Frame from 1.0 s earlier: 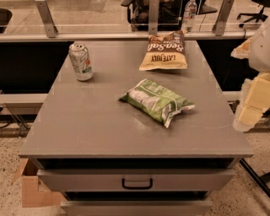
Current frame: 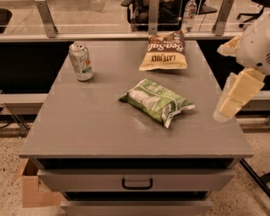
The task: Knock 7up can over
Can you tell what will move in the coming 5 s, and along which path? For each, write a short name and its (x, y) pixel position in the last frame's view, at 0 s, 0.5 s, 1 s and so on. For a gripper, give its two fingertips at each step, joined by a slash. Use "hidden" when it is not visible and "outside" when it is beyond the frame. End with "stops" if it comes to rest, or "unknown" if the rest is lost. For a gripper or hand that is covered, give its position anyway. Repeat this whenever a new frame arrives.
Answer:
robot gripper with yellow fingers: (219, 117)/(219, 51) (192, 108)/(189, 46) (165, 100)/(160, 40) (155, 96)/(158, 43) (144, 93)/(156, 45) (135, 89)/(153, 47) (126, 84)/(146, 45) (116, 80)/(136, 43) (103, 78)/(125, 45) (92, 76)/(113, 44) (85, 72)/(102, 47)

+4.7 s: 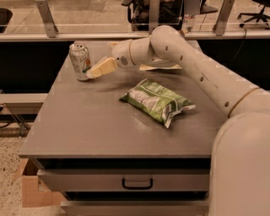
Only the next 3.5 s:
silver 7up can: (81, 62) (81, 62) (80, 59) (74, 61) (59, 70) (44, 80) hidden hidden
robot gripper with yellow fingers: (89, 75)/(109, 44) (83, 71)/(99, 48) (82, 67)/(92, 52) (88, 62)/(93, 53) (103, 55)/(105, 48) (117, 48)/(117, 43) (127, 43)/(126, 39) (132, 40)/(132, 37)

